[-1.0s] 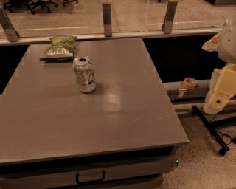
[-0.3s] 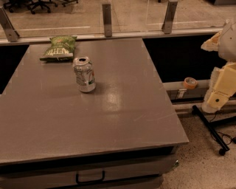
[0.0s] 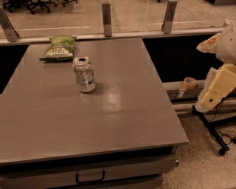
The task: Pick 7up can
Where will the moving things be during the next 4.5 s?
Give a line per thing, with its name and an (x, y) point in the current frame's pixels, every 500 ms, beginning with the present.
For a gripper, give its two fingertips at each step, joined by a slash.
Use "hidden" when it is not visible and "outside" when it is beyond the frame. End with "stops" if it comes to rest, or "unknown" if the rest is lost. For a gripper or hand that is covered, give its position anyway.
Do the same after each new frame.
silver 7up can: (84, 75) (84, 75) (84, 75) (84, 75) (84, 75) (84, 75) (84, 75) (80, 75) (75, 73) (72, 66)
robot gripper: (199, 109)/(198, 48) (170, 102)/(174, 46) (136, 93)/(146, 44) (126, 92)/(139, 44) (116, 96)/(132, 51) (96, 97)/(113, 58) (79, 92)/(97, 58) (69, 84)/(81, 61) (62, 78)/(72, 61) (58, 69)/(69, 52)

